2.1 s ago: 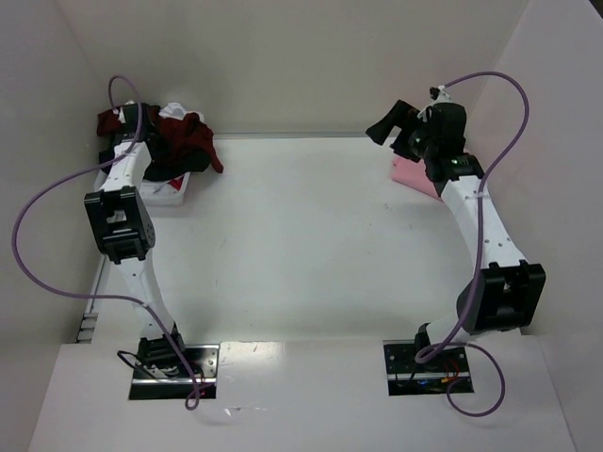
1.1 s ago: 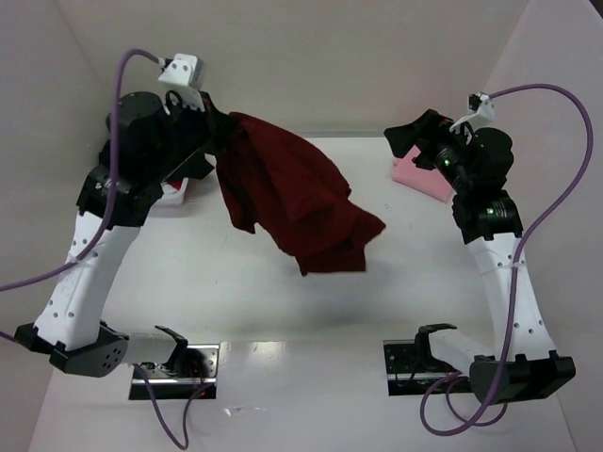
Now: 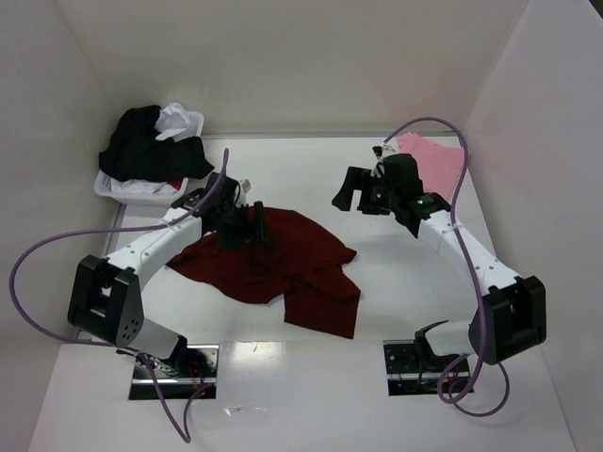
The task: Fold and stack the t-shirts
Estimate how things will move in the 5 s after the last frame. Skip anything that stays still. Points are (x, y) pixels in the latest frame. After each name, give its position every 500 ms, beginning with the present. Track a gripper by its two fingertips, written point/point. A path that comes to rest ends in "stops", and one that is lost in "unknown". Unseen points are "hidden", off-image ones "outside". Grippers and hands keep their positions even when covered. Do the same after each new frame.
dark red t-shirt: (275, 264) (275, 264) (275, 264) (280, 261) (283, 259) (282, 261) (282, 261) (282, 261) (282, 261) (290, 256) (299, 251)
robot's left gripper: (244, 247)/(270, 243) (255, 262)/(278, 258) (270, 268)/(271, 268) (298, 215)/(298, 215) (295, 188)/(316, 188) (235, 225)/(262, 219) (225, 228)/(253, 219) (226, 227)/(253, 219) (222, 226)/(249, 216) (212, 239)/(239, 227) (198, 254)/(221, 234)
robot's right gripper: (334, 201)/(360, 204) (333, 202)/(360, 205) (334, 201)/(360, 205) (340, 196)/(368, 201) (348, 189)/(375, 198) (332, 219)/(357, 227) (334, 242)/(358, 249) (338, 244)/(355, 249) (345, 225)/(345, 225) (349, 190)/(349, 190) (360, 178)/(360, 178)

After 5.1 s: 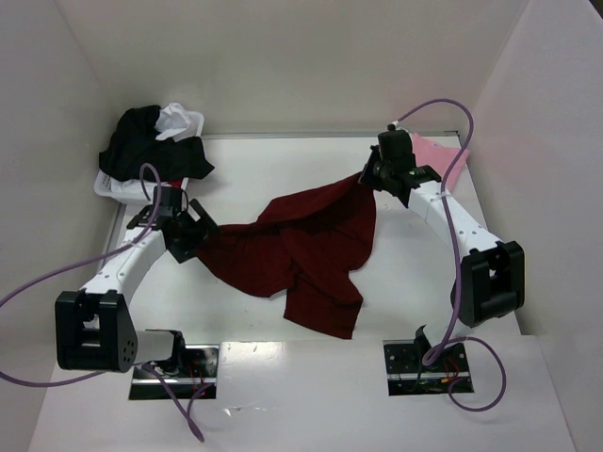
dark red t-shirt: (301, 250) (301, 250) (301, 250) (301, 250) (301, 250) (290, 220) (301, 166) (294, 197) (287, 243) (319, 228) (323, 213)
robot's left gripper: (197, 253)/(219, 232) (185, 258)/(199, 233) (177, 257)/(187, 233) (181, 250)/(188, 233) (184, 241)/(184, 241) (159, 153)/(159, 153) (134, 110)/(134, 110) outside (171, 68)/(171, 68) (263, 129)/(263, 129) (240, 98)/(240, 98)
robot's right gripper: (360, 178)/(360, 178) (361, 182)/(361, 182) (360, 184)/(360, 184) (360, 185)/(360, 185) (360, 185)/(360, 185) (374, 144)/(374, 144) (427, 86)/(427, 86) (559, 108)/(559, 108) (414, 156)/(414, 156) (410, 185)/(410, 185) (405, 149)/(405, 149)

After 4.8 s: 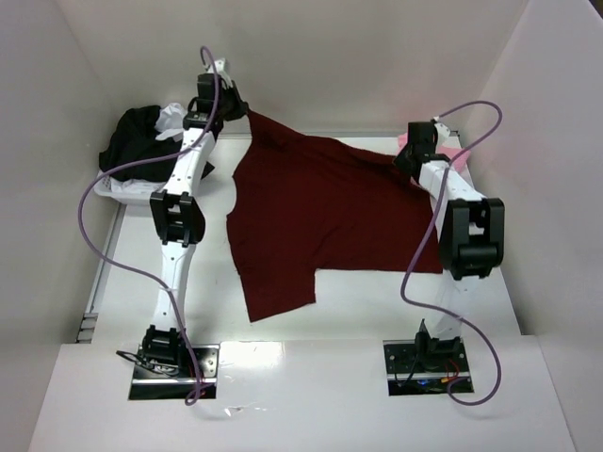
dark red t-shirt: (323, 211) (324, 215) (324, 217) (323, 224) (322, 228) stops
robot's left gripper: (246, 106)/(246, 106) (247, 128)/(247, 128) (248, 137)/(248, 137) (250, 182)/(250, 182) (252, 191)/(252, 191) (241, 183)/(241, 183) (231, 190)/(255, 184) (233, 190)/(253, 183) (251, 180)/(251, 180) (228, 208)/(252, 199) (229, 277)/(253, 265)
robot's right gripper: (402, 163)/(402, 163) (414, 135)/(414, 135) (412, 137)/(412, 137) (408, 169)/(408, 169) (414, 175)/(414, 175) (415, 190)/(415, 190) (407, 176)/(425, 189) (407, 174)/(424, 186) (414, 185)/(417, 187) (409, 196)/(428, 216) (408, 210)/(423, 235)

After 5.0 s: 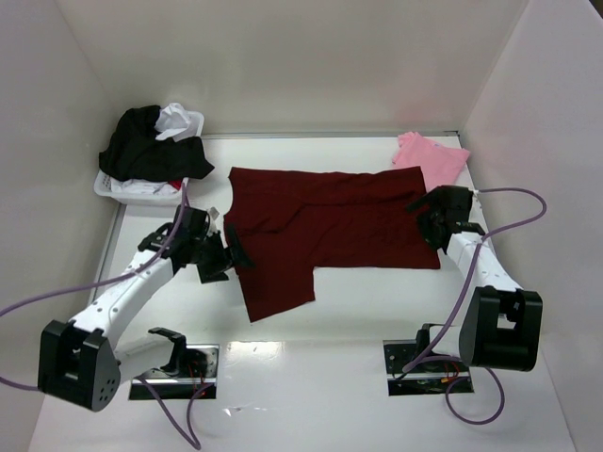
dark red t-shirt: (322, 229) (322, 229) (322, 229) (323, 229) (323, 228) (323, 228) (322, 227) (323, 226) (324, 224) (325, 204) (325, 202)
robot's left gripper: (229, 278)/(253, 265) (234, 309)/(258, 296) (244, 314)/(267, 303) (264, 319)/(277, 314) (258, 307)/(258, 307) (253, 304)/(253, 304) (249, 298)/(249, 298) (249, 294)/(249, 294) (245, 272)/(245, 272) (238, 212)/(238, 212) (245, 187)/(245, 187)
robot's right gripper: (408, 210)/(423, 235) (410, 211)/(423, 237) (412, 214)/(425, 241) (419, 222)/(429, 250) (418, 227)/(428, 255) (419, 237)/(430, 266) (433, 249)/(439, 274) (436, 263)/(437, 266) (436, 261)/(436, 261) (439, 212)/(439, 212) (427, 190)/(427, 190)

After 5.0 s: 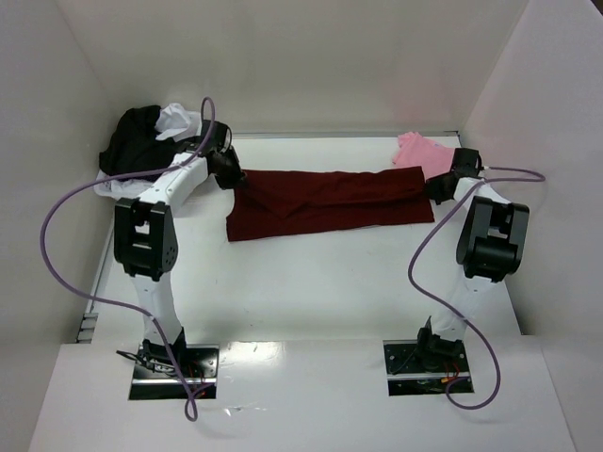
robot's left gripper: (246, 186)/(246, 186) (249, 177)/(249, 177) (241, 175)/(263, 165) (243, 198)/(265, 188) (237, 199)/(258, 187) (237, 198)/(258, 187) (238, 201)/(259, 189) (239, 205)/(259, 193) (240, 212)/(259, 201) stops
robot's right gripper: (426, 190)/(426, 190) (418, 176)/(423, 189) (414, 151)/(421, 165) (349, 154)/(360, 165) (288, 178)/(300, 186) (275, 185)/(288, 192) (276, 197)/(288, 203) (275, 201)/(284, 205) (277, 200)/(281, 202) (277, 180)/(277, 180) (309, 152)/(317, 157)

